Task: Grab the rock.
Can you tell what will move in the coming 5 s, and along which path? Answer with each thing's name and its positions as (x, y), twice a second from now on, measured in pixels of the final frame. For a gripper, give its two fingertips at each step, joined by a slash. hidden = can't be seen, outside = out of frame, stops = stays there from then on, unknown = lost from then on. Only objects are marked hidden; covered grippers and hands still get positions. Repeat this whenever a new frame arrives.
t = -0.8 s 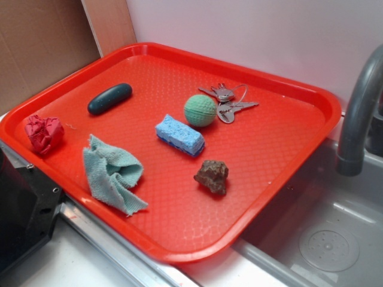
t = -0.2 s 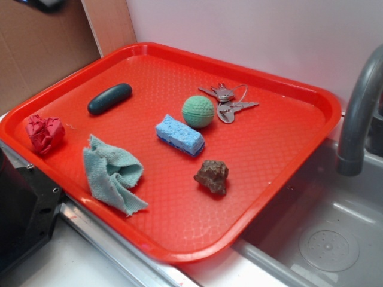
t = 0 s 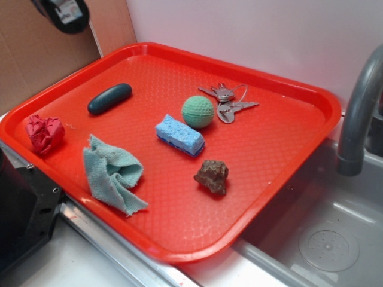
brown rock: (212, 176) (212, 176) (212, 176) (212, 176) (212, 176) (212, 176) (220, 180) (226, 186) (228, 191) (227, 197) (203, 168)
robot's right gripper: (70, 20)/(86, 29) (75, 19)/(89, 28) (190, 96)/(183, 126) (218, 148)/(183, 189) (208, 160)/(181, 202) (224, 127)/(199, 164) (241, 150)/(213, 183) (242, 154)/(213, 188) (240, 183)/(208, 223) (244, 202)/(214, 242) (232, 189)/(214, 215)

